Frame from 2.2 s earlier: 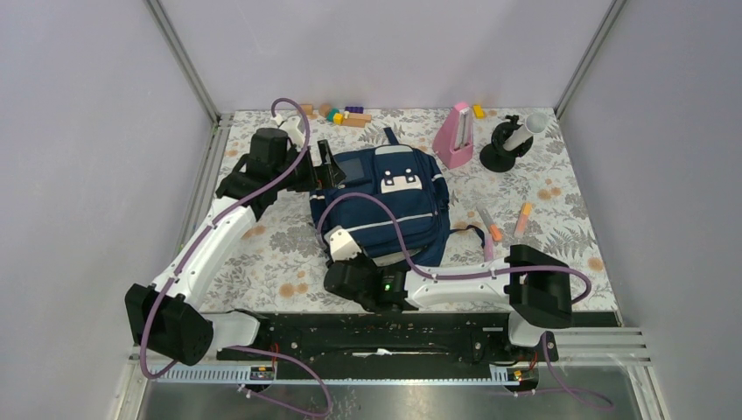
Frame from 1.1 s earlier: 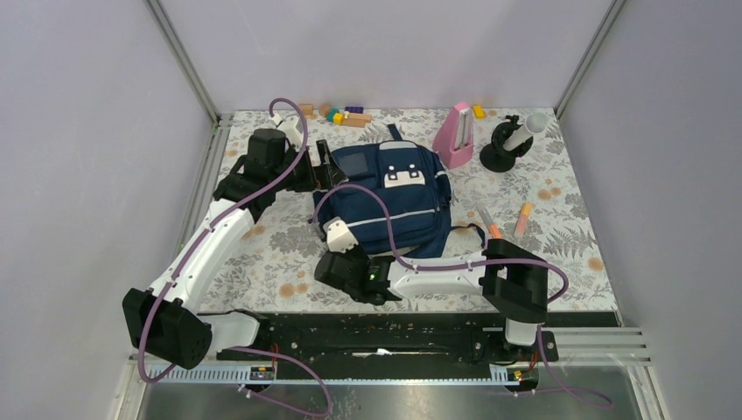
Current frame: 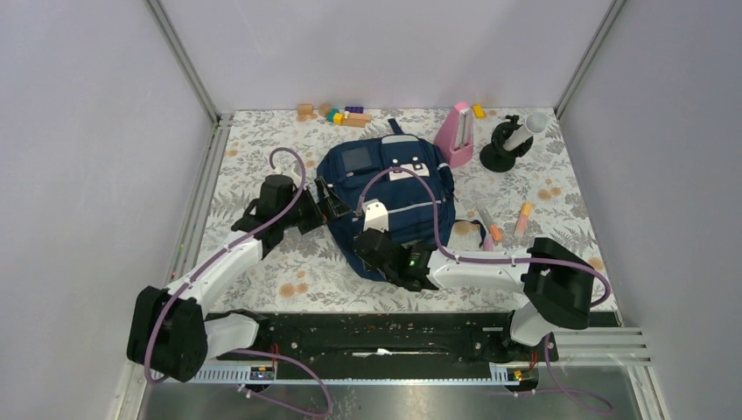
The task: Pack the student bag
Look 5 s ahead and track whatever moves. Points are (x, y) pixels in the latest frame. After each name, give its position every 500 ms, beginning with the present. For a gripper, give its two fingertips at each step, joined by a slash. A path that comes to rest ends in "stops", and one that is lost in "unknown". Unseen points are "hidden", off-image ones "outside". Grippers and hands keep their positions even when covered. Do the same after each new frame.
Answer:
robot's left gripper: (327, 220)/(349, 208) (344, 228)/(361, 213) (357, 218)/(359, 216) (355, 213)/(358, 210) stops
robot's right gripper: (365, 247)/(365, 247) (364, 247)/(364, 247) (366, 247)/(366, 247) (360, 244)/(371, 240) (365, 241)/(379, 234) (362, 243)/(375, 236) (356, 241)/(371, 234) (356, 242)/(367, 236) (356, 249)/(368, 243) (366, 260)/(380, 252) (361, 255)/(374, 248)

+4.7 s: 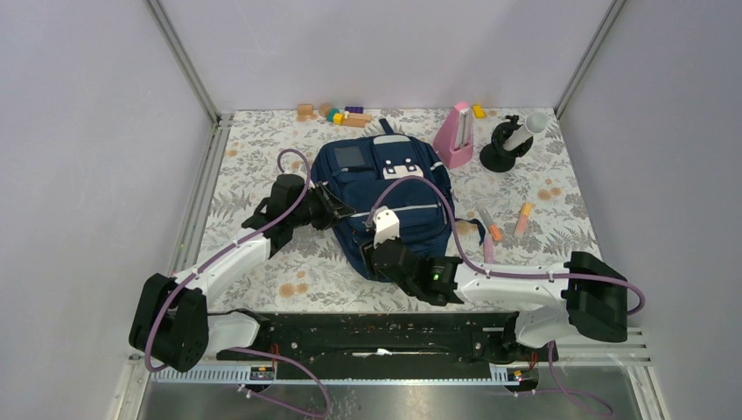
navy blue backpack: (384, 205) (384, 204) (384, 203) (384, 204) (382, 206) (379, 207) (377, 209) (375, 209) (371, 208) (365, 207) (360, 207)
robot's left gripper: (351, 214)/(354, 211) (351, 213)/(354, 211) (350, 212)/(354, 209) (350, 211)/(353, 209) (348, 212)/(351, 210) (345, 214)/(348, 211) (340, 213)/(343, 210) (334, 210)/(337, 207) (328, 205)/(331, 203) (320, 205)/(324, 203) (310, 204)/(315, 202)
robot's right gripper: (363, 255)/(379, 247) (356, 252)/(368, 245) (349, 247)/(365, 239) (358, 241)/(358, 241) (359, 245)/(359, 245) (361, 249)/(361, 249) (364, 250)/(364, 250) (374, 255)/(374, 255) (384, 254)/(384, 254) (395, 252)/(395, 252) (406, 246)/(406, 246)

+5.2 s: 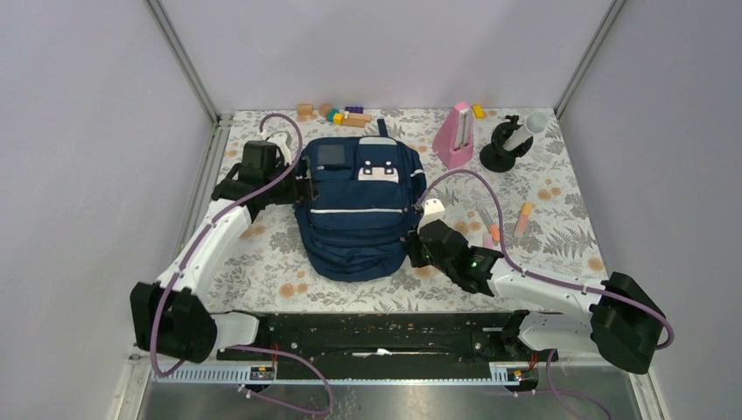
robot's left gripper: (291, 195)/(318, 192) (353, 223)/(369, 245) (371, 241)/(378, 256) (378, 231)/(383, 243) (378, 235)/(385, 250) (380, 241)/(381, 241) (378, 240)/(379, 241) (374, 243)/(374, 243) (370, 247)/(370, 247) stops
robot's right gripper: (406, 246)/(406, 246) (405, 247)/(405, 247) (403, 247)/(403, 247) (403, 248)/(403, 248) (404, 248)/(404, 248) (404, 248)/(404, 248) (406, 245)/(406, 245) (412, 240)/(412, 240) (413, 235)/(413, 235) (415, 226)/(415, 226) (416, 214)/(416, 214)

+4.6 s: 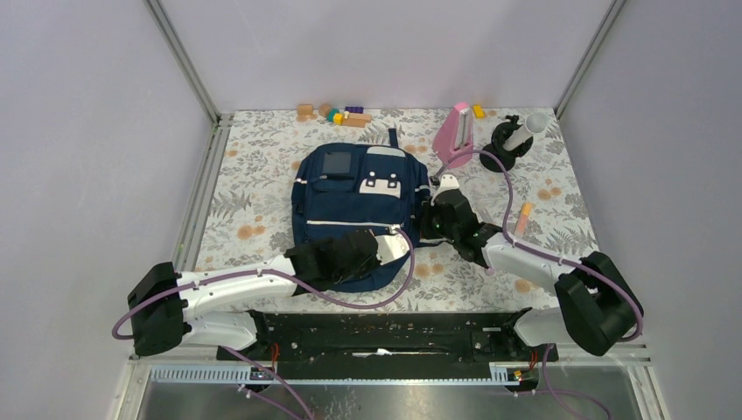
robot's left gripper: (370, 250)/(371, 251) (370, 251)/(371, 251) (370, 249)/(371, 250) (364, 253)/(365, 256) (337, 223)/(361, 246) (300, 202)/(329, 212) (293, 200)/(323, 208) (293, 201)/(323, 208) (293, 201)/(323, 208) (292, 212)/(320, 209) (300, 224)/(317, 216)
robot's right gripper: (416, 222)/(416, 222) (416, 212)/(416, 212) (414, 210)/(414, 210) (420, 213)/(440, 207) (405, 246)/(416, 228) (399, 241)/(407, 219) (397, 239)/(405, 217) (393, 240)/(399, 219) (395, 234)/(395, 234) (398, 242)/(398, 242) (399, 245)/(399, 245)

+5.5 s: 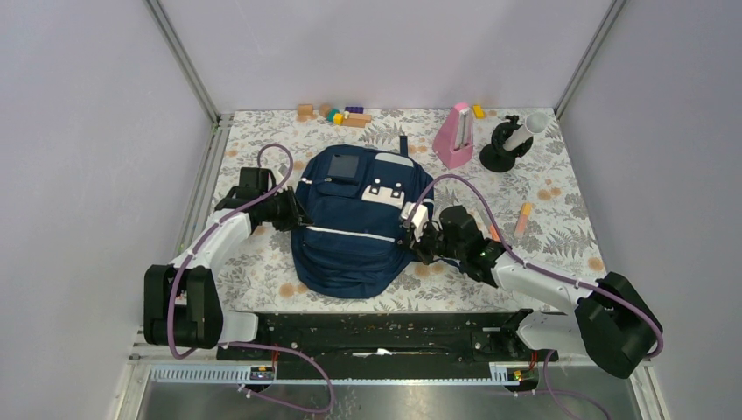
robot's left gripper: (311, 224)/(313, 223) (311, 223)/(312, 223) (310, 221)/(311, 221) (308, 217)/(309, 217) (306, 217)/(307, 216) (305, 216)/(306, 216) (304, 216)/(304, 216) (310, 231)/(311, 231) (318, 234)/(319, 234) (322, 233)/(323, 232) (326, 232)/(327, 232)
robot's right gripper: (400, 246)/(400, 246) (398, 251)/(398, 251) (390, 263)/(390, 263) (381, 270)/(381, 270) (368, 274)/(368, 274) (351, 273)/(351, 273) (346, 269)/(346, 269) (375, 246)/(375, 246) (377, 251)/(377, 251) (355, 259)/(355, 259) (343, 263)/(343, 263)

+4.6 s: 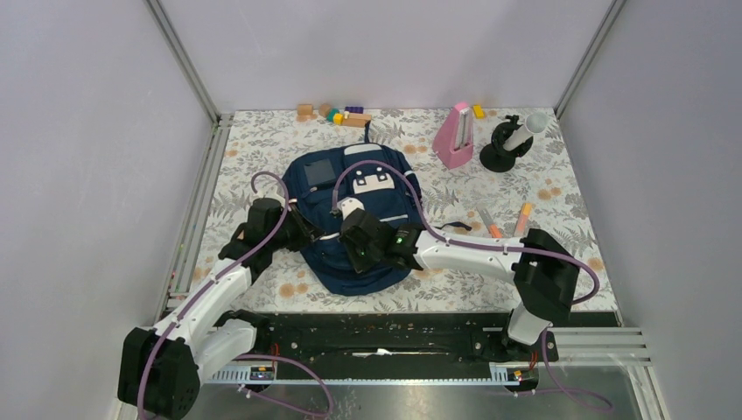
robot's left gripper: (323, 233)/(324, 232) (323, 234)/(330, 230) (302, 218)/(318, 209) (315, 216)/(322, 213) (320, 214)/(321, 214) (319, 211)/(319, 211) (317, 208)/(318, 207) (299, 210)/(325, 202) (339, 213)/(364, 232) (346, 228)/(367, 254) (336, 219)/(354, 235)
robot's right gripper: (350, 261)/(350, 261) (341, 263)/(341, 263) (340, 264)/(340, 264) (341, 264)/(341, 264) (341, 265)/(341, 265) (329, 259)/(329, 259) (321, 258)/(322, 257) (337, 243)/(351, 232) (425, 221)/(446, 218) (446, 228)/(466, 229) (449, 229)/(468, 230)

